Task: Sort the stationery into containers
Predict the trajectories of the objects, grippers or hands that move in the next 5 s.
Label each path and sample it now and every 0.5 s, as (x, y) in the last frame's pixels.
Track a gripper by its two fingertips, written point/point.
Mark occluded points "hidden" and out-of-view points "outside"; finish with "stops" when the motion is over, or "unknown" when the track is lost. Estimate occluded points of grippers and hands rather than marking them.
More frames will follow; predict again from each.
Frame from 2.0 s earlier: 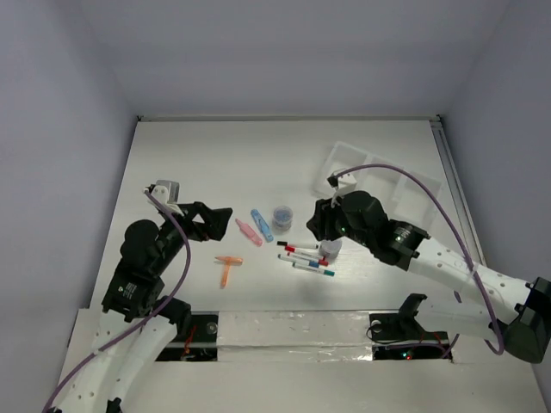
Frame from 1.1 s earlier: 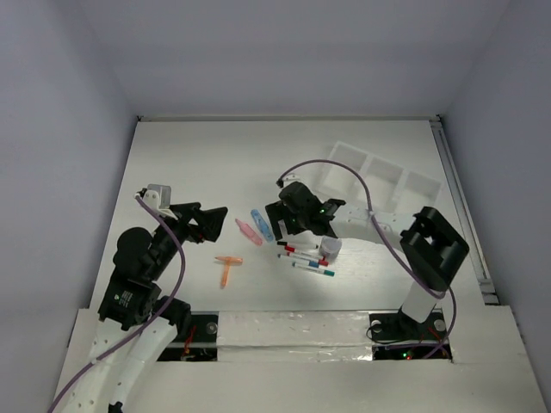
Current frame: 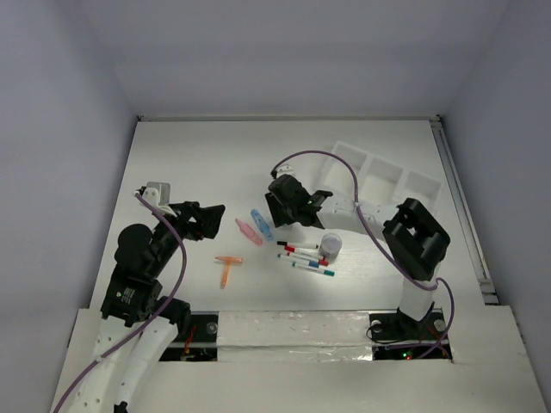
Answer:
small clear jar of blue clips: hidden (338, 160) (343, 161) (343, 172) (343, 172) (343, 172) (343, 172) (343, 172) (343, 172) hidden hidden
robot's left gripper: (200, 202)/(223, 205) (201, 203)/(224, 206) (202, 203)/(225, 205) (202, 202)/(226, 204) (279, 231)/(301, 243) (315, 237)/(337, 251) (325, 236)/(344, 250) (327, 237)/(343, 248) (327, 232)/(342, 242) (328, 156)/(346, 161) (332, 169)/(347, 176)
robot's right gripper: (279, 215)/(296, 209) (331, 157)/(350, 157) (340, 153)/(358, 154) (337, 158)/(362, 158) (362, 147)/(366, 148) (375, 161)/(405, 163) (371, 169)/(399, 170) (371, 169)/(400, 170) (373, 171)/(402, 172) (375, 173)/(403, 175) (372, 175)/(400, 177)

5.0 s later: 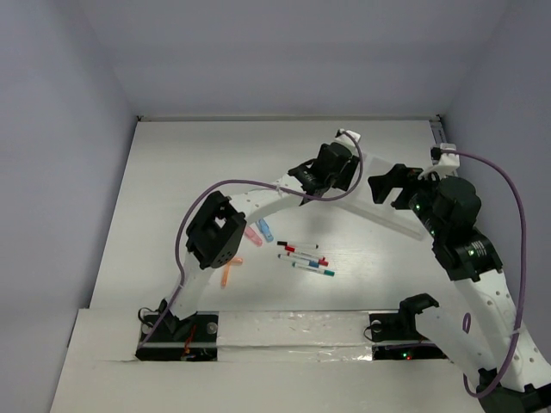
black-capped marker: (298, 245) (298, 245) (298, 245) (298, 245) (298, 245) (298, 245) (298, 247) (298, 248) (298, 248) (299, 246) (304, 232)
robot's left gripper: (331, 169)/(347, 176) (333, 171)/(348, 178) (334, 175)/(348, 182) (328, 156)/(357, 168) (258, 164)/(289, 169) (227, 213)/(248, 217) (214, 216)/(237, 220) stops
robot's right gripper: (372, 176)/(400, 177) (370, 178)/(398, 179) (369, 179)/(396, 180) (372, 181)/(394, 181) (331, 205)/(335, 204) (301, 246)/(314, 239) (299, 240)/(311, 233) (297, 238)/(309, 231) (295, 244)/(304, 238) (298, 244)/(306, 239) (301, 234)/(302, 234)

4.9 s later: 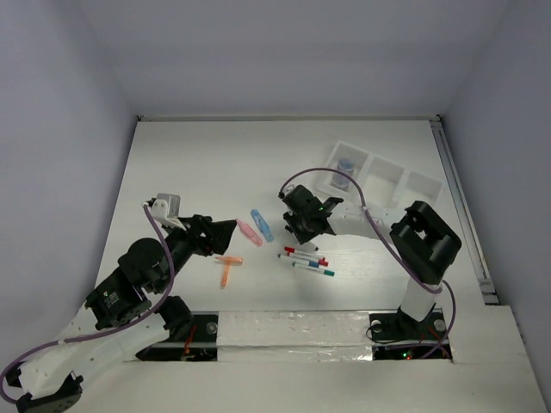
black-capped marker: (301, 238) (315, 209) (357, 185) (386, 180) (386, 191) (387, 196) stops
green-capped marker: (313, 269) (313, 269) (313, 269) (313, 269) (313, 269) hidden (315, 271) hidden (366, 219) (378, 193) hidden
robot's left gripper: (212, 217)/(235, 221) (217, 219)/(240, 223) (250, 230)/(268, 236) (283, 248)/(295, 254) (307, 261)/(319, 272) (311, 265)/(320, 278) (314, 269)/(319, 276) (318, 271)/(319, 274) (355, 231)/(357, 233) (381, 185)/(384, 186) (376, 178)/(389, 183)
robot's right gripper: (300, 237)/(304, 234) (305, 221)/(307, 220) (376, 171)/(378, 172) (384, 180)/(386, 180) (375, 169)/(392, 176) (372, 180)/(388, 185) (369, 181)/(385, 186) (370, 181)/(390, 186) (403, 161)/(428, 163) (397, 178)/(420, 176) (395, 186)/(417, 182)

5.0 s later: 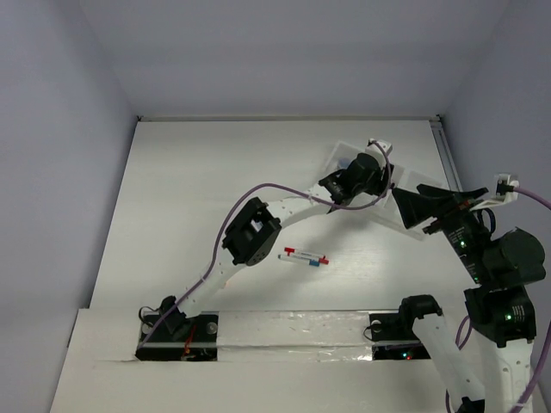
red-capped marker: (305, 254) (305, 254) (305, 254) (305, 254) (305, 254) (305, 254) (304, 254) (305, 249) (312, 235) (361, 183) (378, 177)
robot's left gripper: (375, 177)/(390, 184) (347, 155)/(370, 164) (278, 231)/(289, 235) (273, 259)/(283, 261) (277, 266)/(287, 267) (278, 266)/(288, 268) (278, 269)/(288, 270) (278, 269)/(288, 270) (276, 269)/(286, 270) (284, 266)/(294, 267) (295, 261)/(304, 264)
robot's right gripper: (395, 186)/(417, 183) (385, 191)/(406, 188) (318, 240)/(324, 238) (311, 248)/(321, 243) (306, 250)/(316, 245) (306, 250)/(314, 247) (305, 251)/(312, 248) (306, 252)/(312, 249) (310, 237)/(312, 236) (358, 179)/(360, 179) (380, 181)/(383, 182)

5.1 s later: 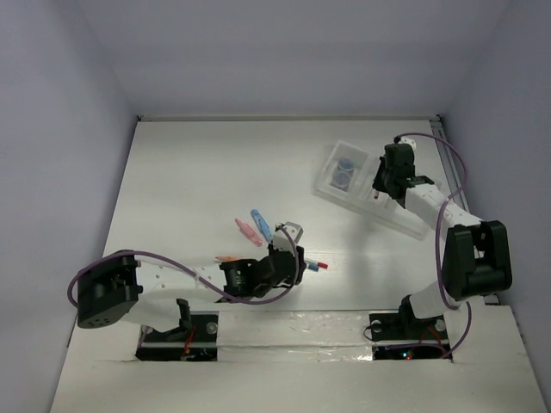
red-capped marker: (380, 178) (386, 191) stops
blue-capped marker: (299, 262) hidden (299, 262) (302, 266) (314, 267) (341, 231) (375, 194) (386, 181) (378, 186) stops
robot's left gripper: (296, 260)/(305, 264) (299, 262)/(307, 268) (299, 258)/(305, 265) (307, 264)/(310, 268) (314, 272)/(316, 275) (345, 223)/(347, 225) (384, 183)/(387, 184) (379, 172)/(397, 180) (323, 139)/(346, 147) (237, 203)/(260, 210) (196, 209)/(225, 215)
robot's right gripper: (380, 181)/(383, 182) (373, 173)/(385, 177) (368, 185)/(379, 188) (366, 186)/(377, 189) (367, 185)/(379, 188) (382, 172)/(396, 174) (383, 182)/(396, 181) (384, 189)/(397, 187) (384, 202)/(384, 202) (306, 251)/(320, 243) (302, 256)/(321, 241)

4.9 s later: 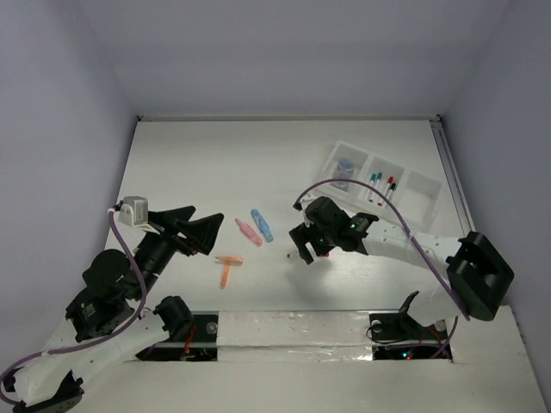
red-capped marker: (308, 255) (308, 255) (305, 249) (354, 182) (385, 182) (381, 189) (381, 189) (381, 189) (381, 189) (381, 189) hidden
translucent blue cutter: (262, 225) (262, 225) (262, 225) (262, 225) (262, 225) (262, 225) (262, 225) (262, 225) (272, 206) (286, 181) (288, 179)
robot's left gripper: (196, 206)/(224, 214) (195, 211)/(225, 217) (194, 212)/(225, 218) (197, 212)/(228, 219) (197, 212)/(228, 219) (199, 212)/(230, 219) (192, 213)/(222, 217) (190, 213)/(222, 216) (195, 212)/(225, 216) (249, 224)/(267, 228) (265, 217)/(290, 228)
robot's right gripper: (302, 255)/(321, 240) (302, 259)/(315, 247) (306, 247)/(306, 247) (358, 176)/(359, 176) (386, 180)/(388, 181) (358, 172)/(372, 174) (268, 215)/(284, 208) (253, 218)/(268, 211) (262, 214)/(267, 212) (283, 175)/(289, 174) (287, 168)/(293, 166)

